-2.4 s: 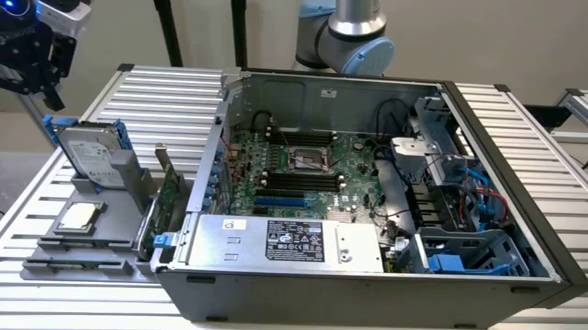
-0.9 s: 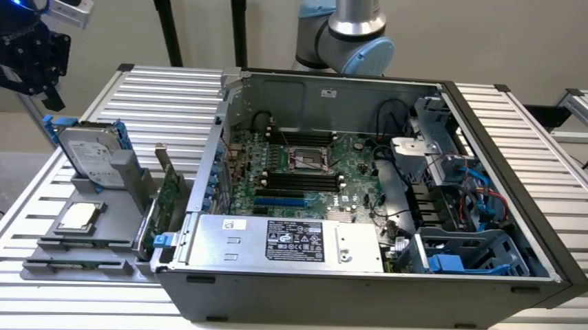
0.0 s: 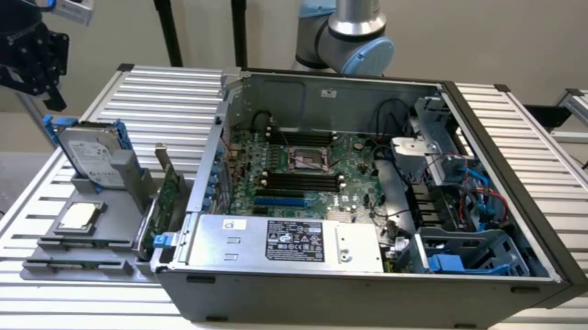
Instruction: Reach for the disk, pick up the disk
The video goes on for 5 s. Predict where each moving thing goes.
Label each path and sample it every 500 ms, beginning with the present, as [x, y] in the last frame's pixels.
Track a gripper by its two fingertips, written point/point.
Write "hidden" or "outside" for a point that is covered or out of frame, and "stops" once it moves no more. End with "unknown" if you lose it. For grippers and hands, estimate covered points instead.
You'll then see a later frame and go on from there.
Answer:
gripper: [59, 108]/[59, 108] [59, 108]/[59, 109] [59, 109]/[59, 109] [62, 107]/[58, 111] [68, 104]/[57, 118] [73, 104]/[57, 125] [75, 109]/[60, 129] [77, 113]/[62, 134] [78, 118]/[63, 138] [78, 122]/[64, 142] [80, 126]/[66, 146]

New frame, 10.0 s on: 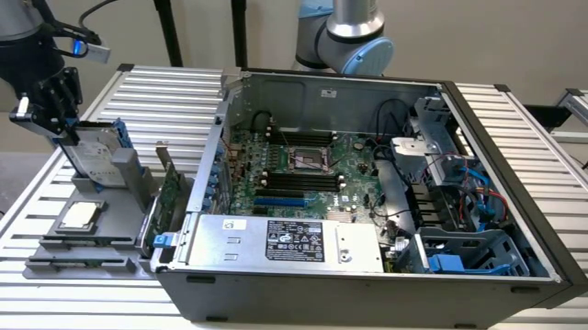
hard disk in blue caddy: [98, 154] [98, 154] [98, 153] [96, 150] [92, 145] [88, 140] [84, 136] [80, 133] [75, 129] [76, 126] [78, 123]
gripper: [78, 134]/[73, 143] [78, 134]/[73, 143] [78, 133]/[72, 143] [76, 129]/[70, 139] [72, 124]/[66, 133] [67, 115]/[61, 124] [64, 109]/[57, 118] [61, 105]/[54, 114] [59, 100]/[52, 109] [60, 98]/[53, 107] [62, 96]/[55, 105]

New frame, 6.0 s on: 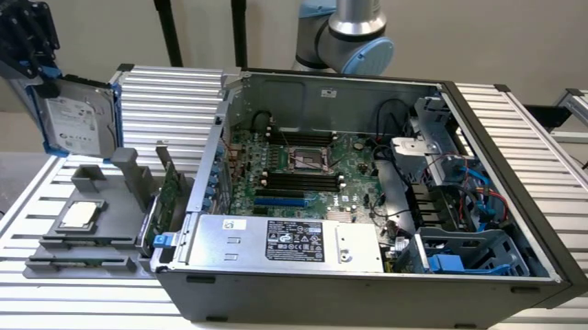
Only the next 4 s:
hard disk in blue caddy: [80, 116] [84, 111] [87, 105] [90, 96] [93, 87] [99, 77] [107, 66] [123, 57] [139, 52]
gripper: [59, 86]/[52, 95] [61, 80]/[54, 89] [66, 74]/[59, 83] [68, 65]/[62, 74] [71, 52]/[65, 61] [76, 38]/[70, 47] [88, 27]/[82, 36] [101, 18]/[96, 27] [116, 10]/[111, 20]

